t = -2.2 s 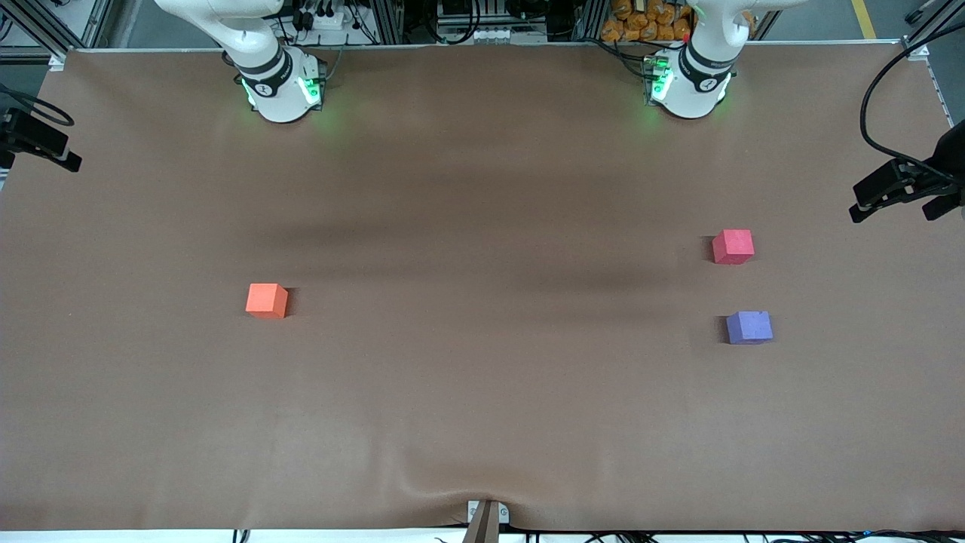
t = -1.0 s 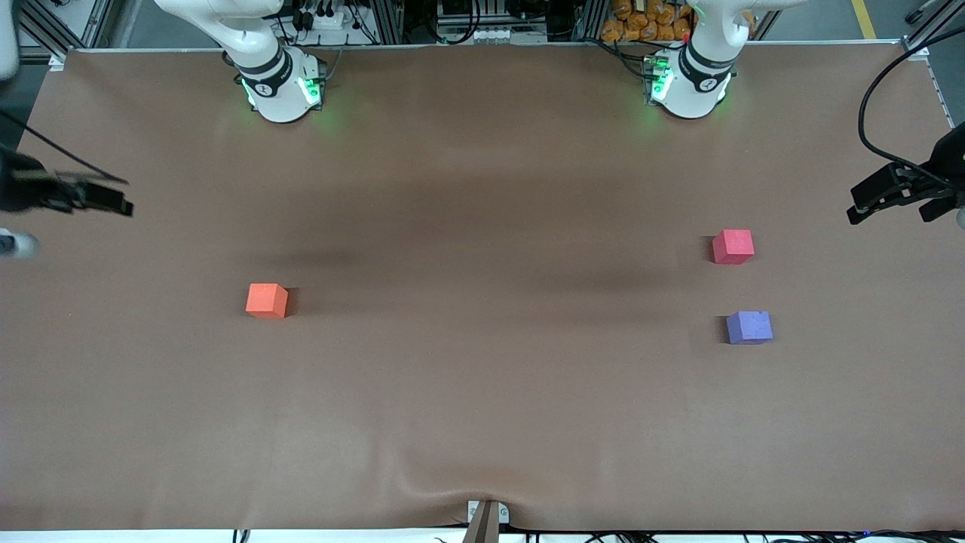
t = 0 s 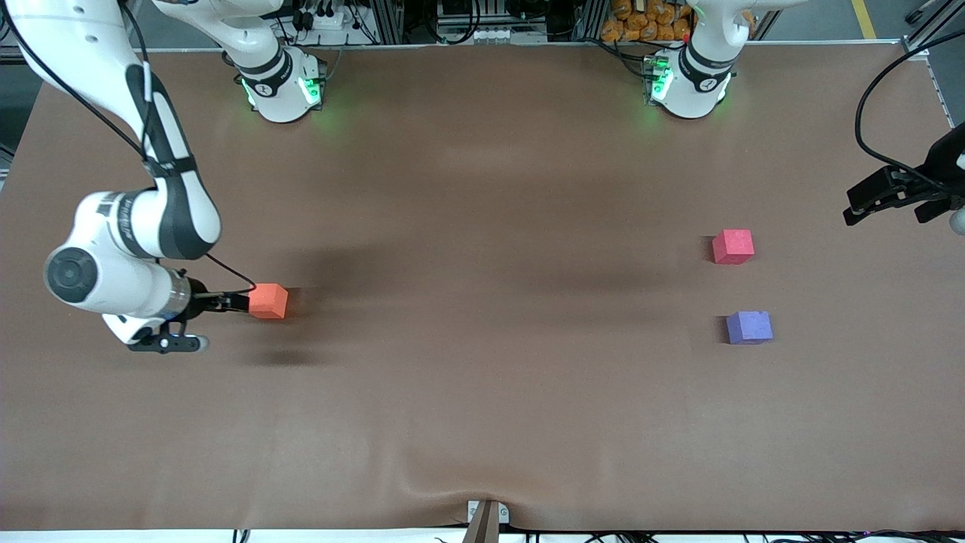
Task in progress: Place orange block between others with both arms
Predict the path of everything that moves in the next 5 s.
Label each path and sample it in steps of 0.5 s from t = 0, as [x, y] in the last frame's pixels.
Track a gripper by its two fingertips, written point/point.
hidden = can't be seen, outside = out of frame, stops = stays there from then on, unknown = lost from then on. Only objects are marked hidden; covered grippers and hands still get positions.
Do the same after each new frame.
orange block: [267, 300] [267, 300] [267, 300] [277, 307] [295, 318] [393, 309] [427, 302] [458, 294] [468, 290] stops
robot's left gripper: [849, 220]/[915, 217] [847, 219]/[913, 216] [845, 218]/[910, 214] [842, 218]/[907, 215] [841, 218]/[906, 215] [839, 219]/[904, 216] [838, 220]/[902, 217] [836, 221]/[900, 218] [829, 221]/[893, 219] [797, 224]/[859, 222] [756, 227]/[817, 224]
robot's right gripper: [200, 307]/[242, 307] [233, 310]/[273, 310] [241, 302]/[279, 302] [251, 301]/[275, 301] [279, 318]/[304, 316] [378, 310]/[403, 309] [432, 293]/[455, 294] [455, 289]/[478, 291] [450, 288]/[482, 292] [447, 287]/[487, 292] [403, 281]/[448, 288]

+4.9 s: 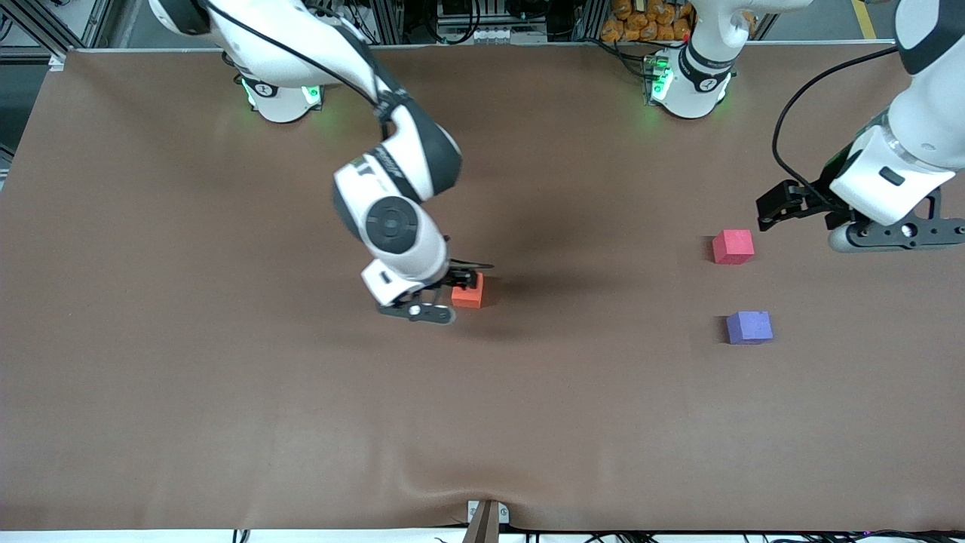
robot's left gripper: [763, 226]/[825, 224] [710, 232]/[771, 231] [618, 253]/[674, 253] [554, 263]/[607, 259] [510, 277]/[559, 276] [470, 276]/[516, 276] [450, 278]/[493, 279] [442, 278]/[483, 280] [446, 282]/[485, 284] [446, 284]/[485, 285] [457, 288]/[480, 290]
robot's right gripper: [419, 279]/[462, 285] [316, 300]/[363, 309] [215, 289]/[262, 298] [109, 259]/[159, 262] [40, 215]/[99, 218] [22, 190]/[85, 191] [19, 179]/[82, 180] stops

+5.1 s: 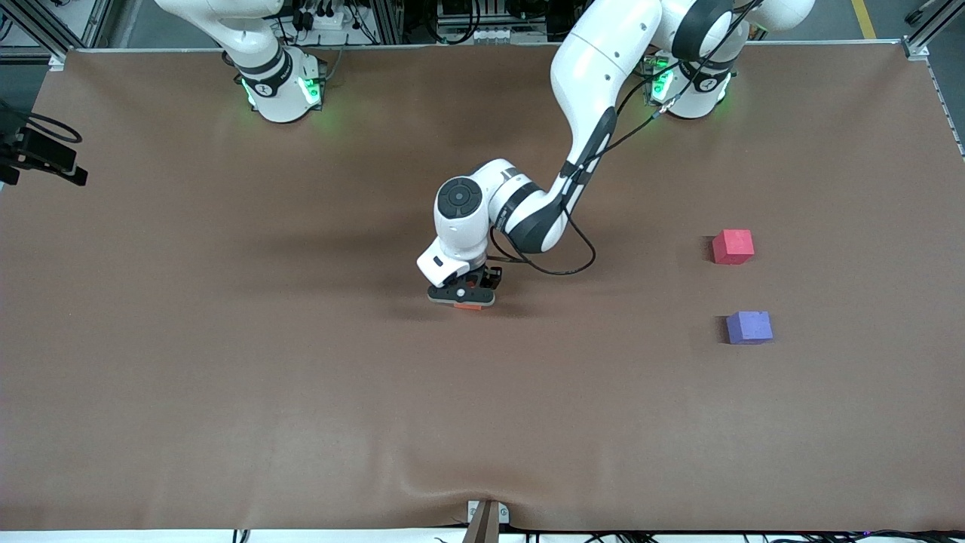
orange block: [469, 293] [484, 299] [549, 315] [627, 326] [708, 327] [745, 311] [759, 296] [757, 287] [752, 283] stops
robot's left gripper: [456, 288]/[480, 290] [470, 293]/[495, 293] [526, 315]/[554, 312] [616, 331]/[647, 326] [694, 325]/[723, 318] [741, 314]/[768, 307] [743, 293]/[769, 291] [742, 287]/[767, 286] [744, 283]/[768, 282] [743, 286]/[767, 286] [738, 290]/[762, 290]

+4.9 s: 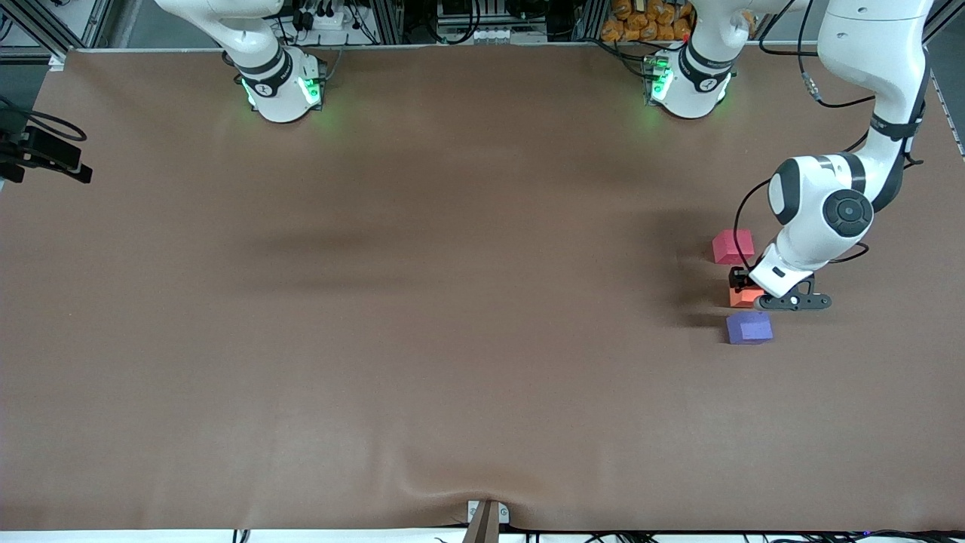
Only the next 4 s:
robot's left gripper: [739, 290]/[762, 289] [736, 290]/[760, 289] [724, 289]/[759, 289] [725, 292]/[766, 292] [747, 301]/[792, 301] [774, 313]/[823, 312] [830, 300]/[890, 298] [864, 248]/[932, 246] [886, 214]/[956, 211]

